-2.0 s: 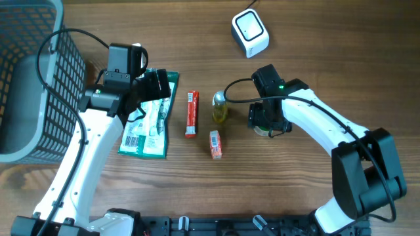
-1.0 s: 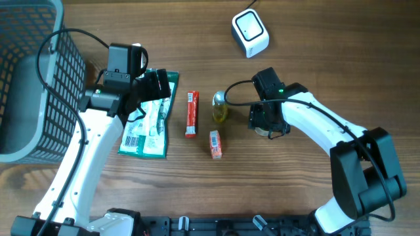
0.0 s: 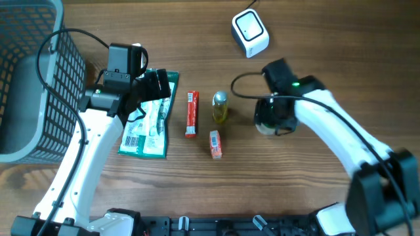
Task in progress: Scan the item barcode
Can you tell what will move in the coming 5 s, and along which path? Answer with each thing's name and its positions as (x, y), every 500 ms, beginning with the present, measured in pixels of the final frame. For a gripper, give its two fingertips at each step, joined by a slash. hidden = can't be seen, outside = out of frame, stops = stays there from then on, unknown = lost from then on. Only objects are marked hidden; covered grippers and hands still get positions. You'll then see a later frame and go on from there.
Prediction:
white jar with green lid: (268, 123) (261, 130) (254, 138) (248, 144) (247, 144) (247, 144) (247, 144) (246, 142) (256, 126) hidden hidden
robot's right gripper: (257, 119)/(277, 123) (240, 135)/(257, 147) (236, 136)/(252, 151) (235, 136)/(251, 151) (235, 136)/(251, 152) (234, 136)/(250, 152) (234, 136)/(250, 152) (234, 136)/(250, 152) (244, 119)/(262, 130) (276, 60)/(297, 67) (256, 23)/(276, 22)

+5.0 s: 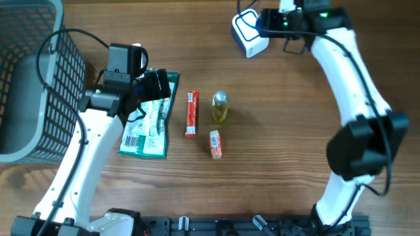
white jar with green lid: hidden hidden hidden hidden (315, 51) (328, 96) (341, 112) (350, 119) stops
robot's right gripper: (256, 23)/(276, 22) outside/(264, 0) outside outside (306, 47)/(323, 59) (317, 97)/(336, 107) (334, 106)/(352, 117) (341, 113)/(358, 126) (336, 111)/(361, 130) (336, 65)/(364, 80) (229, 77)/(259, 80)

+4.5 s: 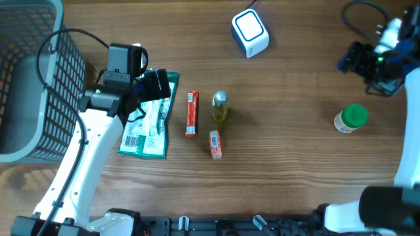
robot's right gripper: (336, 65)/(364, 80) (229, 77)/(259, 80) (205, 92)/(234, 94) (208, 94)/(231, 96) (210, 100)/(231, 102) stops

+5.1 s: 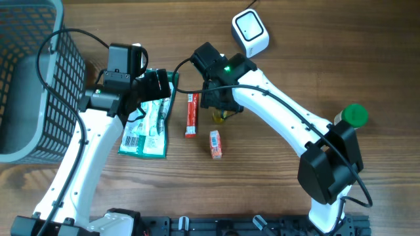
yellow oil bottle: (220, 108) (220, 108) (220, 108) (220, 108) (220, 108) (219, 107) (229, 97) (233, 92) (231, 99) (232, 108) (232, 114)
robot's right gripper: (209, 102)/(232, 104) (205, 101)/(235, 105) (209, 101)/(231, 104) (210, 101)/(230, 104) (213, 104)/(230, 107) (212, 101)/(226, 104) (222, 93)/(234, 96) (241, 81)/(251, 84) (236, 90)/(243, 90) (244, 102)/(248, 102) (243, 104)/(245, 104)

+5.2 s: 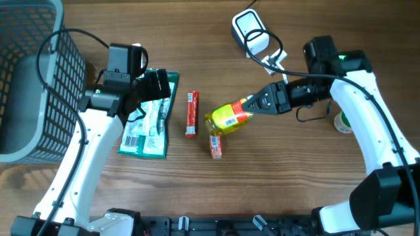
yellow oil bottle: (232, 115) (237, 117) (231, 121) (228, 122) (227, 122) (227, 122) (215, 138) (239, 113) (271, 76) (311, 77) (337, 80)
robot's right gripper: (245, 107)/(247, 107) (251, 108)/(252, 108) (247, 111)/(246, 111) (243, 113)/(242, 113) (243, 112)/(242, 113) (243, 112)/(242, 113) (229, 128)/(228, 127) (226, 113)/(230, 112) (274, 69)/(288, 70) (308, 69)/(322, 70) (333, 70)/(346, 74)

